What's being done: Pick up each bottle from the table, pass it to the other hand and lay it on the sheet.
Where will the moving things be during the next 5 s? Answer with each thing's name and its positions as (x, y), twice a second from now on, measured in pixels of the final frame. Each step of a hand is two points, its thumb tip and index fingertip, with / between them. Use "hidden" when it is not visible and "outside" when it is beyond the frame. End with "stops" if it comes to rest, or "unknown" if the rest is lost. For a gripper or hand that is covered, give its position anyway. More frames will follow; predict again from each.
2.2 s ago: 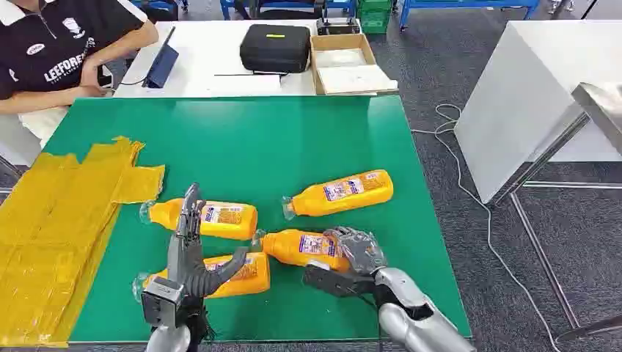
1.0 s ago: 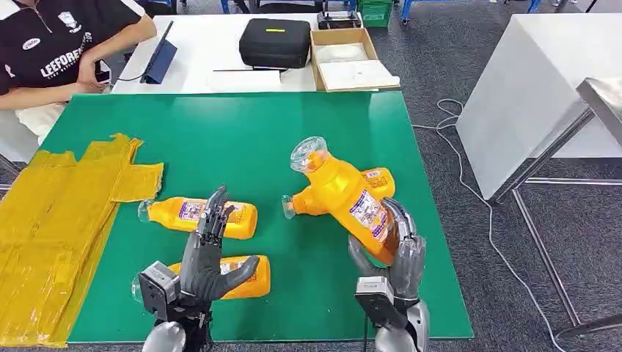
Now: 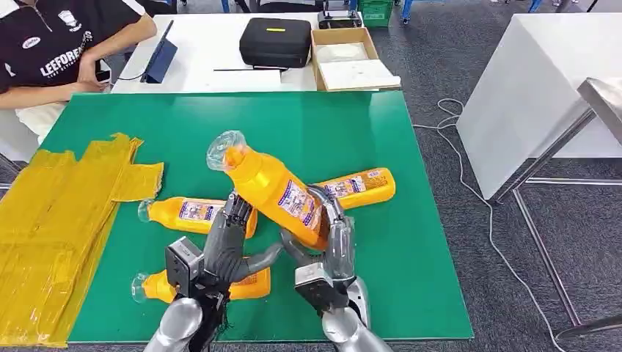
orange juice bottle: (272, 193) (256, 202) (240, 211) (226, 217) (226, 215) (224, 211) (206, 208) (176, 216) (127, 208) (75, 184) (74, 179)
left robot hand: (279, 246)/(243, 189) (271, 240)/(242, 184) (264, 234)/(242, 180) (257, 229)/(241, 178) (257, 225)/(242, 185) (258, 220)/(245, 187) (245, 215)/(229, 183) (203, 220)/(185, 185) (142, 221)/(135, 175) (100, 201)/(106, 159) (104, 196)/(114, 163)
right robot hand: (284, 232)/(310, 188) (270, 240)/(289, 193) (257, 247)/(268, 198) (246, 252)/(251, 202) (245, 250)/(250, 201) (240, 253)/(251, 194) (251, 259)/(288, 186) (305, 270)/(376, 200) (356, 283)/(435, 218) (368, 279)/(448, 218) (365, 279)/(444, 219)

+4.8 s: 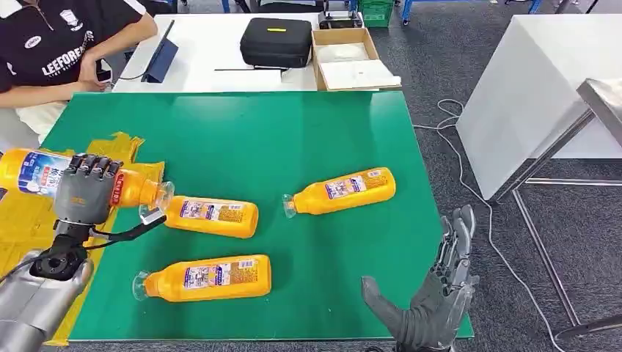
orange juice bottle: (79, 179) (70, 179) (63, 184) (59, 192) (76, 179) (97, 144) (110, 116) (117, 103) (116, 105) (116, 109) (115, 113)
left robot hand: (109, 196)/(119, 163) (101, 197)/(111, 163) (93, 200)/(98, 164) (86, 207)/(82, 166) (92, 212)/(83, 165) (101, 211)/(90, 159) (150, 217)/(128, 161) (218, 244)/(179, 176) (232, 269)/(194, 193) (236, 276)/(200, 198) (240, 281)/(208, 202)
right robot hand: (365, 279)/(446, 218) (364, 279)/(443, 220) (362, 276)/(442, 220) (363, 271)/(442, 219) (364, 268)/(442, 219) (363, 267)/(442, 219) (377, 255)/(438, 207) (400, 242)/(419, 190) (406, 237)/(409, 182) (415, 217)/(422, 165) (412, 196)/(422, 145)
human hand on the left: (98, 83)/(110, 87) (98, 83)/(110, 87) (98, 83)/(110, 87) (98, 83)/(110, 87) (98, 83)/(110, 87) (98, 83)/(110, 87) (88, 65)/(97, 71) (86, 41)/(94, 50) (107, 44)/(119, 53) stops

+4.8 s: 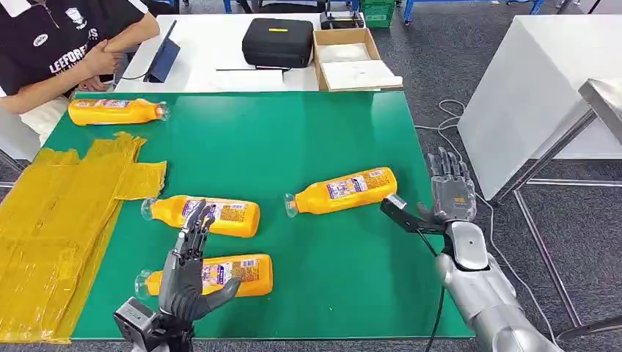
left robot hand: (238, 280)/(204, 200) (243, 282)/(214, 204) (241, 281)/(216, 206) (242, 275)/(216, 206) (245, 274)/(221, 206) (248, 273)/(225, 205) (250, 272)/(229, 205) (249, 271)/(227, 207) (242, 274)/(217, 214) (234, 277)/(206, 220) (230, 279)/(199, 225)
right robot hand: (420, 205)/(431, 155) (400, 182)/(410, 129) (370, 183)/(376, 128) (347, 202)/(342, 162) (344, 213)/(340, 169) (340, 225)/(338, 175) (335, 233)/(333, 181) (329, 236)/(324, 184) (332, 236)/(322, 187) (334, 236)/(319, 189) (337, 236)/(319, 191)
human hand on the left: (107, 41)/(119, 54) (108, 41)/(120, 54) (108, 41)/(121, 54) (108, 42)/(121, 53) (82, 26)/(98, 32) (56, 11)/(76, 12) (40, 3)/(61, 0) (43, 6)/(62, 2) (65, 15)/(81, 13) (87, 23)/(100, 24) (105, 29)/(115, 33)

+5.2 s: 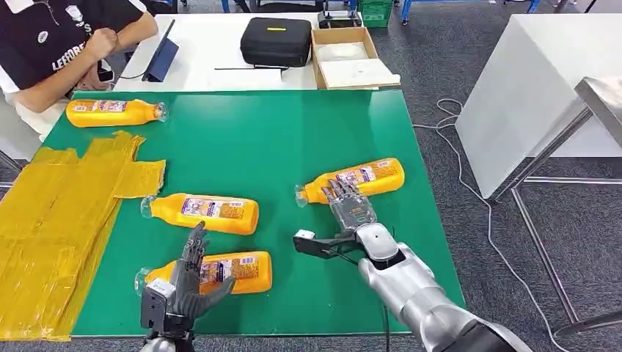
orange juice bottle: (115, 113) (115, 113) (115, 113) (115, 113) (190, 107) (298, 143) (314, 171) (217, 126) (109, 103) (96, 97) (96, 97)
orange juice bottle: (352, 182) (354, 181) (357, 180) (357, 180) (357, 180) (358, 181) (362, 207) stops
left robot hand: (232, 278)/(202, 223) (243, 277)/(216, 219) (246, 272)/(220, 214) (241, 271)/(210, 216) (235, 269)/(201, 217) (227, 265)/(182, 204) (209, 270)/(154, 200) (205, 272)/(153, 198) (210, 270)/(161, 198) (214, 271)/(163, 198) (224, 264)/(176, 193)
right robot hand: (337, 235)/(323, 189) (337, 235)/(325, 187) (340, 231)/(328, 186) (334, 216)/(329, 165) (330, 206)/(339, 154) (364, 221)/(427, 175) (396, 242)/(485, 203) (393, 233)/(460, 187) (390, 229)/(425, 174) (391, 235)/(414, 182) (384, 234)/(400, 187)
human hand on the left: (105, 29)/(115, 33) (106, 30)/(116, 34) (107, 31)/(118, 35) (87, 43)/(99, 51) (160, 83)/(169, 100) (267, 123)/(272, 140) (287, 148)/(287, 166) (189, 106)/(192, 124) (83, 87)/(80, 100) (78, 77)/(67, 92) (53, 121)/(43, 140)
human hand on the right: (105, 86)/(95, 90) (106, 86)/(96, 90) (107, 86)/(97, 90) (107, 86)/(96, 90) (105, 85)/(97, 91) (111, 83)/(101, 90) (122, 62)/(112, 79) (113, 84)/(102, 89) (108, 84)/(96, 90) stops

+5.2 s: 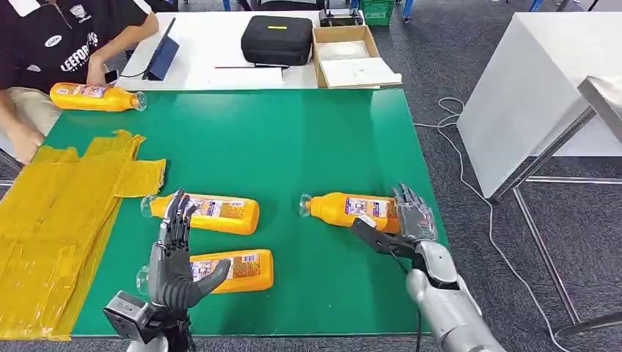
orange juice bottle: (362, 212) (363, 206) (363, 204) (363, 205) (363, 205) (366, 195) (368, 184) (389, 167) (400, 151) (347, 153) (295, 155)
left robot hand: (227, 261)/(181, 191) (230, 261)/(186, 193) (234, 260)/(192, 192) (239, 258)/(198, 190) (244, 256)/(205, 187) (249, 251)/(211, 183) (250, 246)/(212, 181) (249, 253)/(209, 187) (257, 261)/(218, 188) (269, 251)/(231, 174) (281, 242)/(244, 160)
right robot hand: (381, 233)/(395, 190) (382, 227)/(394, 179) (382, 224)/(392, 176) (381, 222)/(388, 177) (379, 220)/(385, 179) (381, 215)/(387, 180) (381, 209)/(391, 178) (383, 201)/(414, 171) (372, 197)/(425, 166) (327, 199)/(372, 166) (281, 202)/(319, 165)

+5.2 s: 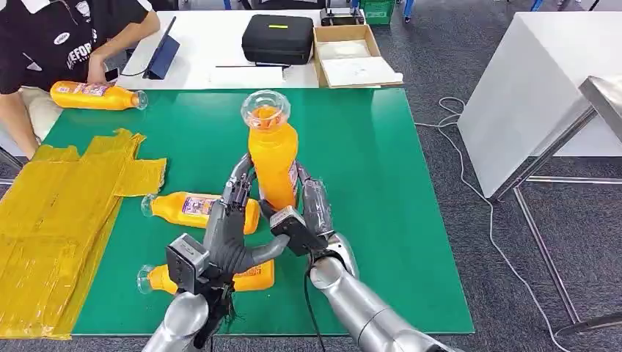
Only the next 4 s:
orange juice bottle: (274, 156) (275, 166) (295, 161) (308, 160) (286, 171) (265, 182) (243, 191) (218, 213) (216, 215)
left robot hand: (286, 238)/(249, 155) (284, 242)/(250, 163) (291, 237)/(260, 152) (278, 221)/(243, 154) (269, 224)/(231, 162) (260, 228)/(219, 170) (251, 231)/(206, 181) (251, 235)/(212, 176) (245, 228)/(220, 168)
right robot hand: (263, 203)/(297, 165) (268, 209)/(299, 170) (277, 201)/(321, 167) (287, 199)/(335, 168) (274, 211)/(314, 173) (260, 224)/(292, 179) (248, 235)/(270, 182) (238, 251)/(243, 198) (239, 252)/(242, 198)
human hand on the left: (41, 148)/(33, 163) (41, 148)/(33, 163) (40, 148)/(33, 163) (41, 143)/(33, 158) (51, 119)/(44, 132) (62, 94)/(55, 106) (73, 77)/(65, 86) (53, 80)/(48, 97) (37, 99)/(27, 117)
human hand on the right: (107, 83)/(96, 89) (107, 83)/(96, 89) (106, 82)/(93, 89) (98, 80)/(82, 86) (89, 79)/(88, 85) (80, 78)/(93, 85) (75, 75)/(99, 85) (78, 74)/(98, 85) (80, 77)/(96, 85)

